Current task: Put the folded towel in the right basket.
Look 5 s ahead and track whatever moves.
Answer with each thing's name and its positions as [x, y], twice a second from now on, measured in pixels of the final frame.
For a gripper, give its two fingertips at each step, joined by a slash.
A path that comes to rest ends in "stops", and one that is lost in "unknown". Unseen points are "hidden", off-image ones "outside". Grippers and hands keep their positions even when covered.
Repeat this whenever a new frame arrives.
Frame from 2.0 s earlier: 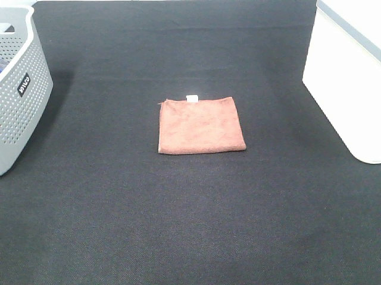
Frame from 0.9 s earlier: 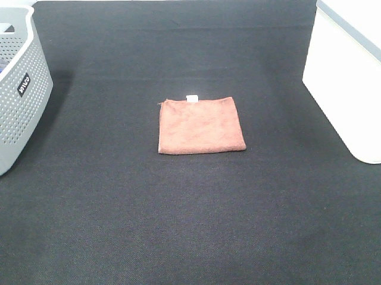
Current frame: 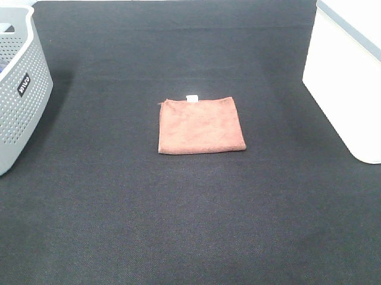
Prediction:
black robot gripper: outside outside outside outside outside outside outside outside [253, 57]/[288, 58] [243, 77]/[274, 79] [231, 100]/[259, 103]

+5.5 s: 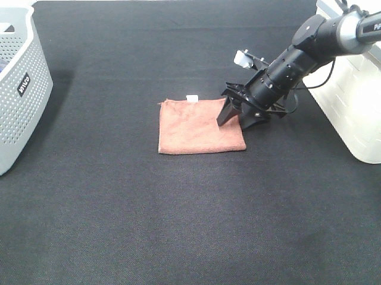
folded orange towel: [201, 126] [205, 120] [220, 105] [285, 49] [329, 9] [377, 33] hidden hidden hidden hidden hidden
black robot gripper: [219, 125]/[243, 128] [226, 115]/[230, 114] [236, 80]/[239, 80] [272, 30]/[275, 30] outside outside outside outside outside outside outside

